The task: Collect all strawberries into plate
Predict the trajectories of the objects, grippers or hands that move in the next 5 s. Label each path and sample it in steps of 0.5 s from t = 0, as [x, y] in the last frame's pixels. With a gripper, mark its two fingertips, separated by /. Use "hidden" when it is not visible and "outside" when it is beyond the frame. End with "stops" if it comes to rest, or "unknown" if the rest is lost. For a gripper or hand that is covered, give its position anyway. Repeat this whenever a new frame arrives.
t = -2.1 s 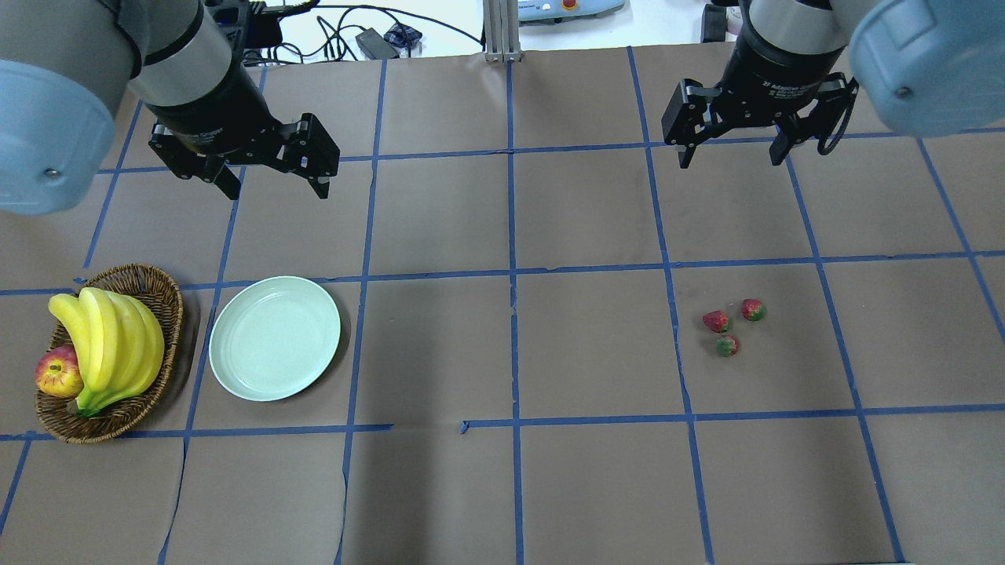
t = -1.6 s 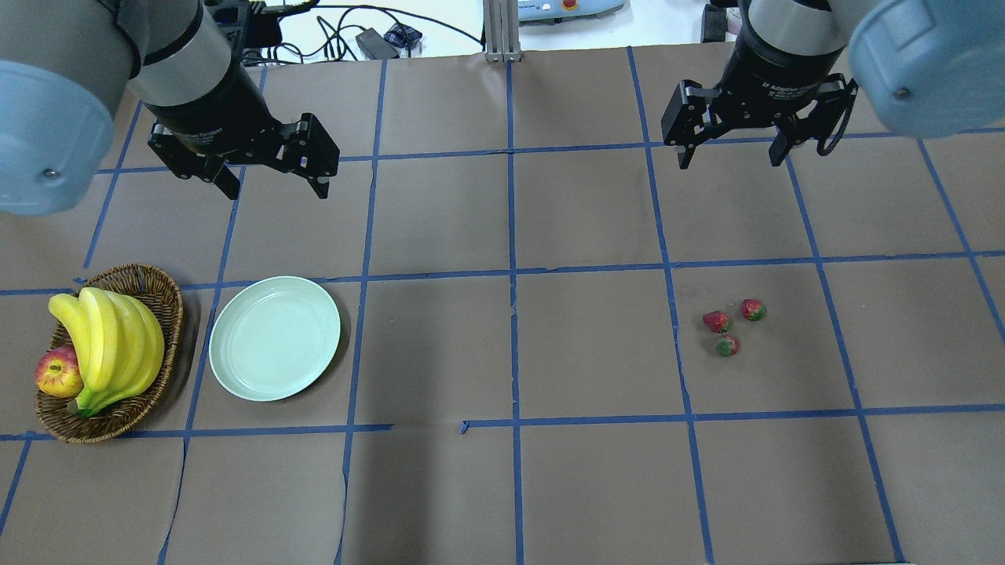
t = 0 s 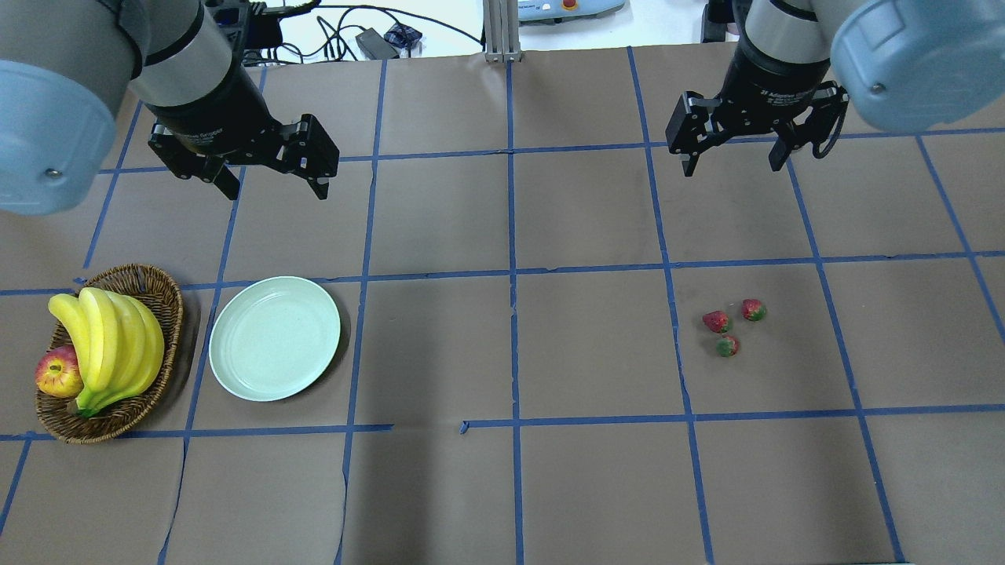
robot's right gripper: [690, 169]/[771, 164] [725, 200]/[796, 190] [733, 266]/[792, 254] [731, 304]/[787, 293] [739, 317]/[795, 308] [736, 319]/[790, 311] [744, 316]/[778, 311] [755, 297]/[774, 294] [706, 258]/[725, 254] [573, 266]/[593, 264] [488, 276]/[507, 275]

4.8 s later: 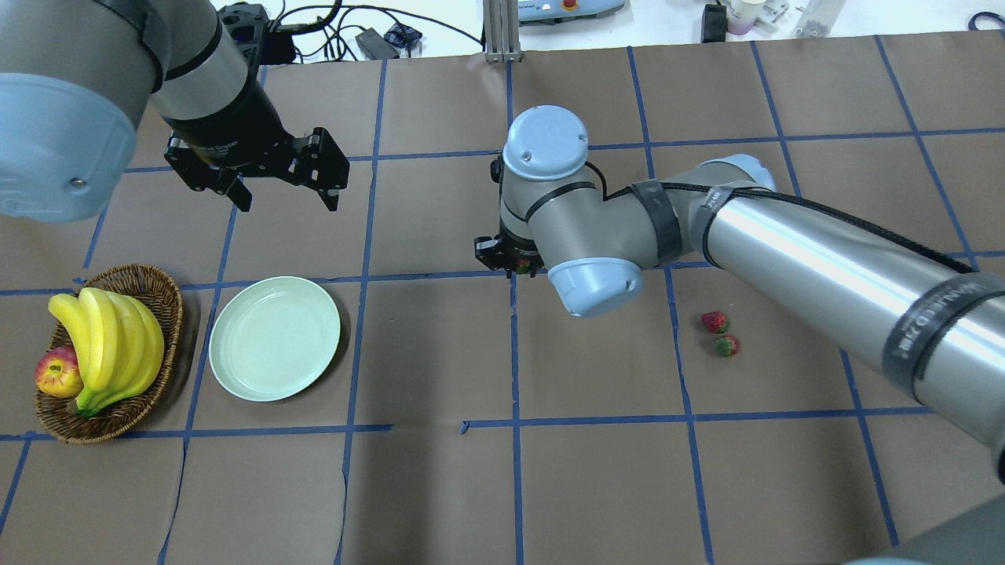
red strawberry: [716, 322] hidden hidden hidden [716, 322] [716, 322] [716, 322] [716, 322] [717, 324] [681, 316] [611, 299]
robot's right gripper: [514, 270]/[534, 269] [458, 294]/[478, 294] [445, 335]/[464, 335] [433, 336]/[479, 335] [463, 302]/[523, 301] [580, 273]/[639, 264] [667, 292]/[721, 277] [684, 323]/[733, 305] [690, 327]/[728, 313] [706, 322]/[724, 315] [645, 293]/[664, 290]

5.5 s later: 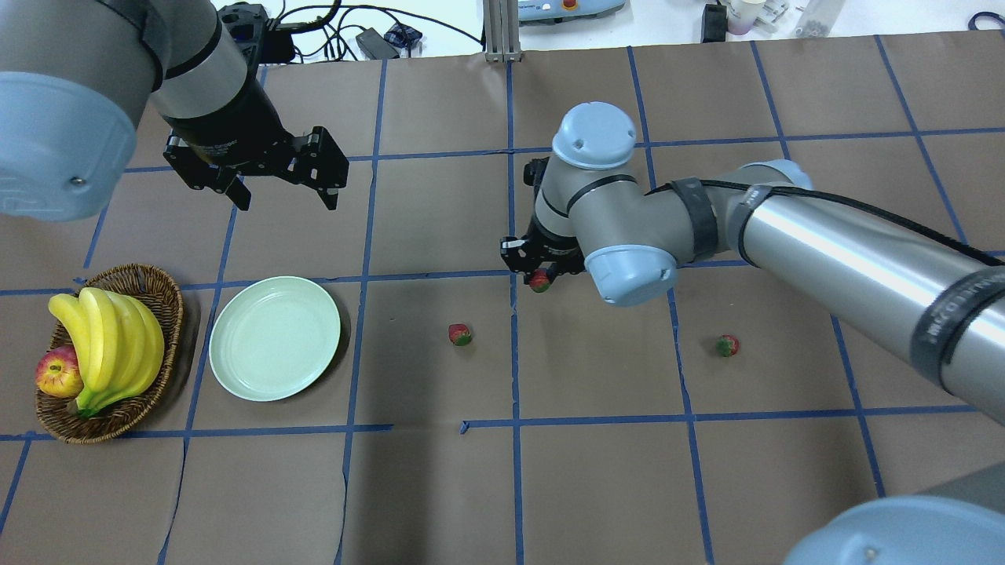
red strawberry: [539, 281] [455, 280] [424, 306] [421, 319] stops
robot's right gripper: [529, 277]/[549, 278] [445, 273]/[465, 276] [411, 303]/[431, 305] [404, 313]/[439, 316] [422, 282]/[481, 285] [531, 269]/[592, 261] [637, 304]/[694, 288] [686, 329]/[738, 310] [691, 347]/[742, 328] [703, 355]/[741, 340] [714, 355]/[738, 345]

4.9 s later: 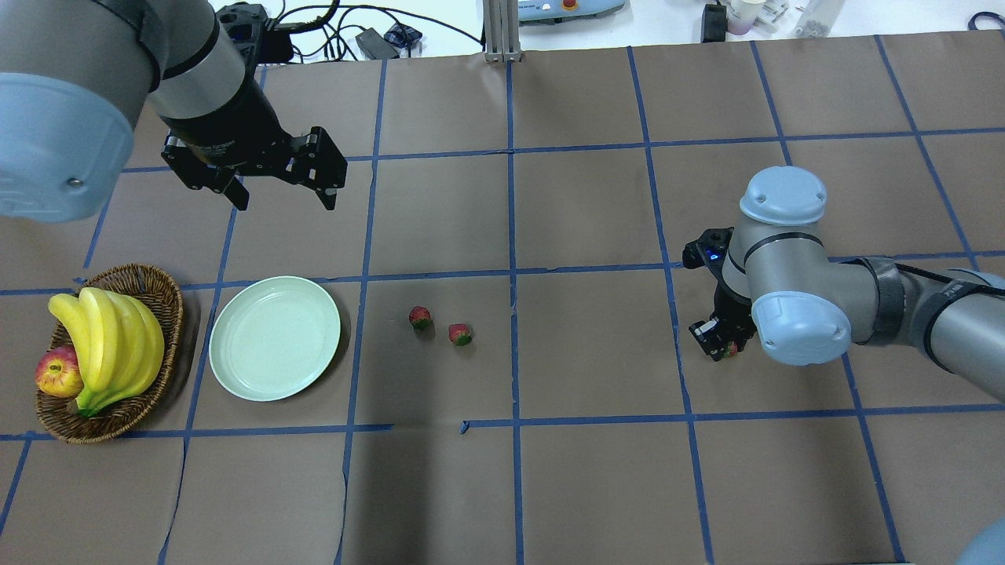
red strawberry: [729, 345] [705, 325] [662, 308] [577, 298] [495, 289] [477, 298] stops
robot's left gripper: [249, 205]/[330, 203] [250, 205]/[330, 203] [249, 205]/[330, 203] [249, 204]/[329, 203] [249, 205]/[330, 203] [249, 205]/[330, 203] [249, 205]/[330, 203] [251, 206]/[330, 204] [257, 216]/[335, 214] [262, 223]/[339, 221] [307, 238]/[378, 235]
robot's right gripper: [714, 355]/[737, 345] [713, 346]/[733, 338] [650, 310]/[671, 305] [550, 289]/[571, 288] [483, 292]/[505, 294] [465, 302]/[488, 304] [463, 288]/[520, 291] [575, 248]/[643, 248] [673, 187]/[757, 188] [715, 191]/[808, 192] [725, 197]/[816, 195]

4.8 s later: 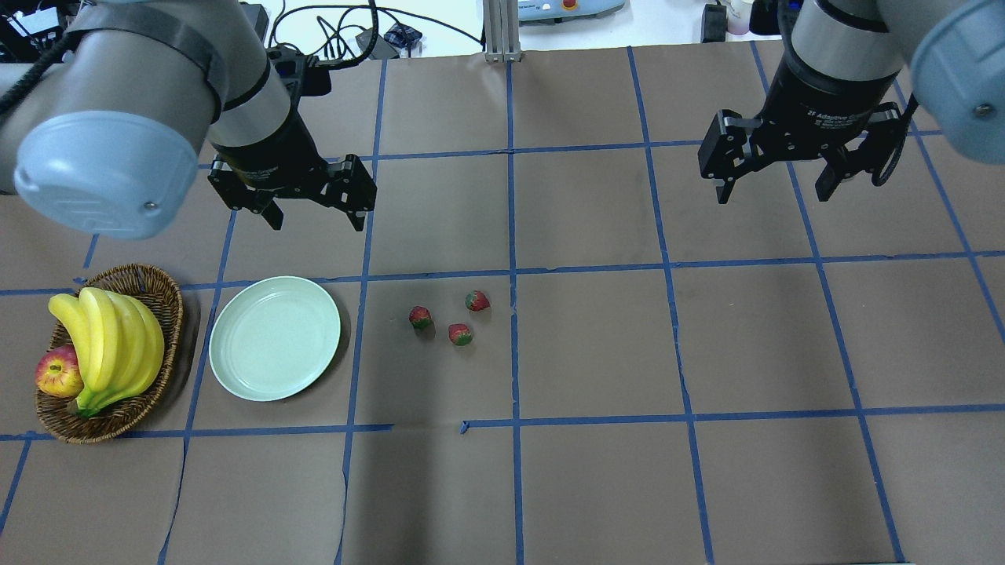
red strawberry: [421, 319] [421, 319] [421, 319] [421, 319] [412, 316] [397, 311] [382, 307] [327, 323] [281, 339] [283, 354] [289, 362]
robot's left gripper: [284, 225]/[358, 225] [337, 266]/[403, 258] [369, 284]/[425, 278] [390, 302]/[440, 299] [399, 324]/[441, 322] [411, 325]/[430, 324] [387, 315]/[407, 315] [322, 328]/[343, 328] [271, 353]/[292, 354] [261, 353]/[297, 354] [288, 323]/[344, 330]

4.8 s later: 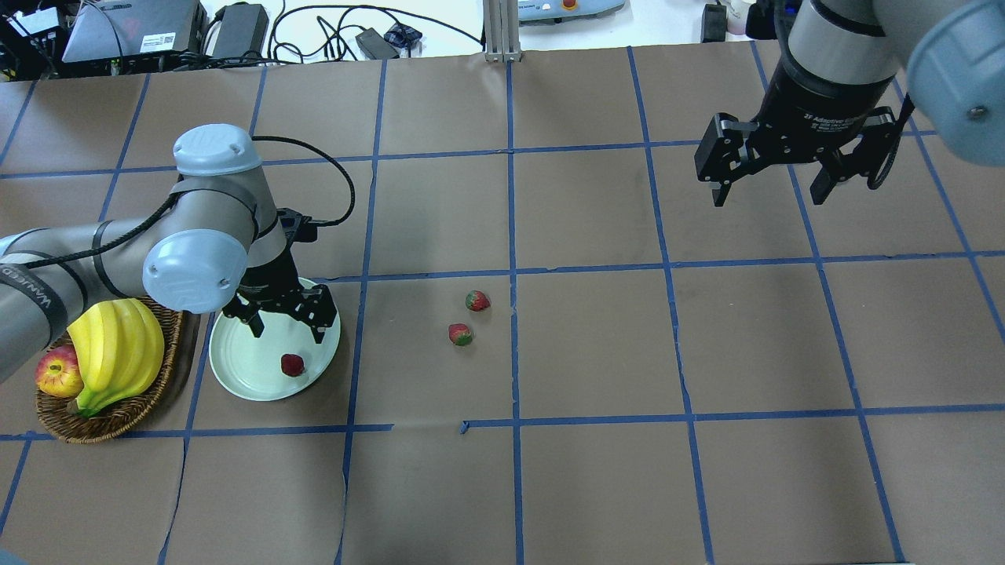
red strawberry: [460, 334] [460, 334] [460, 334] [460, 334] [460, 334] [457, 330] [421, 319] [342, 316] [301, 333] [315, 339] [312, 342]
robot's left gripper: [262, 336]/[318, 340] [335, 313]/[390, 319] [408, 317]/[458, 322] [434, 326]/[479, 329] [439, 331]/[477, 334] [448, 332]/[468, 334] [421, 315]/[442, 317] [333, 316]/[355, 317] [293, 336]/[314, 336] [288, 332]/[326, 332] [322, 292]/[380, 285]

